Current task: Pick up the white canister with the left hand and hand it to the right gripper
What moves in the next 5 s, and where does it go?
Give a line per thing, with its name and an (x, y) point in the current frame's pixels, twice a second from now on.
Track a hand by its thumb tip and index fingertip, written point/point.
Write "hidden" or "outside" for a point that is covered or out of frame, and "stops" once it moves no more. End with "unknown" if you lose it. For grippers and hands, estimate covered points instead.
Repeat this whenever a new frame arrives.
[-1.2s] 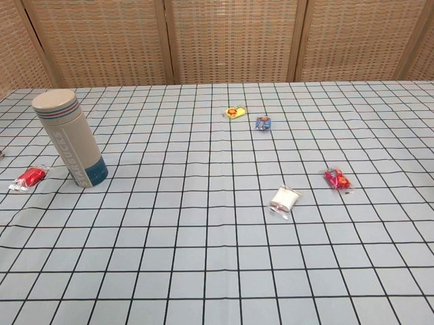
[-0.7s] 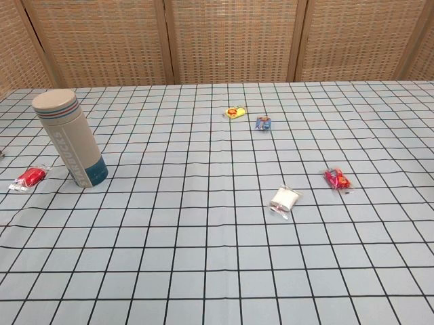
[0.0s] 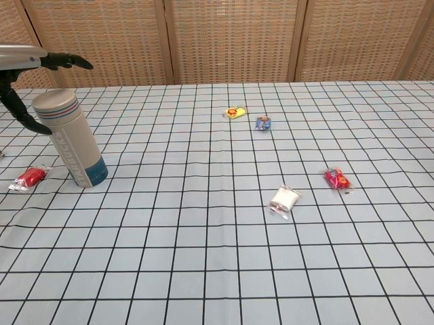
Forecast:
white Starbucks canister: (71, 138) (71, 136) (99, 101) (173, 72) (227, 63) (253, 62) (265, 62) (271, 61) (282, 61) (295, 65) (302, 68)
left robot hand: (52, 133)/(93, 68) (63, 136)/(86, 101) (90, 99)/(110, 68) (165, 66)/(186, 30) (221, 55)/(240, 15) (249, 53)/(264, 12) (261, 52)/(274, 10) (262, 51)/(278, 9) outside outside outside
right robot hand: outside outside outside (361, 127)/(323, 66) (317, 127)/(290, 70) (266, 119)/(261, 70) (246, 105)/(257, 64) (246, 94)/(261, 60) (258, 92)/(273, 60) (273, 95)/(289, 63) (279, 99)/(296, 66)

